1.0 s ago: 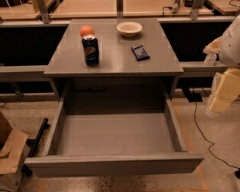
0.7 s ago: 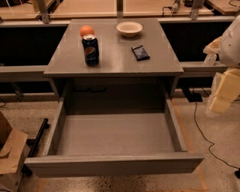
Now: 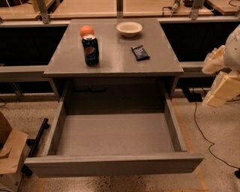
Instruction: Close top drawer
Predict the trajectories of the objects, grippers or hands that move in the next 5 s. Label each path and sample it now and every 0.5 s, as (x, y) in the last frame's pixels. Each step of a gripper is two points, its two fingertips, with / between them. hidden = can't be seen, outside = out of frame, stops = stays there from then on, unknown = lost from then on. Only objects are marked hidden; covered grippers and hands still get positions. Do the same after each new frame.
grey top drawer: (115, 128) (115, 128) (115, 128) (115, 128) (115, 128) (115, 128) (115, 125) (115, 121) (115, 116) (115, 113) (114, 110)
robot gripper with yellow fingers: (206, 104)/(204, 71) (202, 109)/(202, 99) (196, 126)/(196, 121) (192, 142)/(192, 138) (187, 153)/(187, 149) (185, 170)/(184, 167) (182, 178)/(181, 175) (179, 176)/(177, 173) (172, 166)/(170, 163) (163, 148)/(161, 145) (159, 140)/(157, 138)

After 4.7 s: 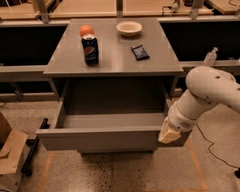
grey top drawer: (114, 111) (114, 109) (114, 103) (114, 97) (114, 97) (114, 91) (114, 89) (114, 88) stops
robot gripper with yellow fingers: (160, 142)/(159, 139) (158, 140)/(156, 137) (156, 135)/(154, 133) (154, 129)/(152, 127) (150, 122)/(149, 120) (150, 114)/(148, 112) (149, 101)/(148, 99) (149, 102)/(148, 100) (149, 104)/(148, 102) (148, 101)/(147, 98) (148, 99)/(147, 97)

